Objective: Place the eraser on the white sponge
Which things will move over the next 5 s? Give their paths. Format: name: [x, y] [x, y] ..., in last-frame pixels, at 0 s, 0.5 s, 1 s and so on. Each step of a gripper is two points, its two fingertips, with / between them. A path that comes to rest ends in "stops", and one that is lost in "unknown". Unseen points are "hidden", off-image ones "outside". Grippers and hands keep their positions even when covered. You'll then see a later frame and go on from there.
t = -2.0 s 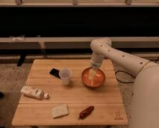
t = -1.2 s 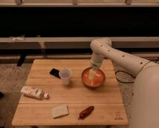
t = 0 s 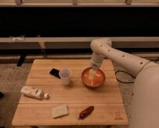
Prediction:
robot's right gripper: [93, 72]/[90, 81] [93, 72]/[90, 81] [89, 68]/[86, 78] [78, 62]/[74, 72] [67, 57]/[64, 68] [59, 62]/[56, 73] [53, 68]/[51, 79] [53, 68]/[51, 79] [58, 66]/[55, 75] [58, 69]/[54, 78] [57, 72]/[55, 78]

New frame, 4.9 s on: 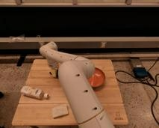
black eraser: [57, 74] [56, 72] [54, 70] [49, 79] [56, 87] [61, 94] [64, 101] [64, 107] [61, 111] [58, 112] [56, 112]
robot's right gripper: [57, 71]/[55, 78] [56, 74]/[56, 75] [53, 72]/[53, 73] [46, 81]/[46, 82] [54, 89]/[54, 90] [62, 96]/[62, 97] [63, 103]/[63, 105] [64, 110]/[64, 111] [60, 113]/[60, 114] [55, 110]/[58, 121] [52, 106]/[56, 122]

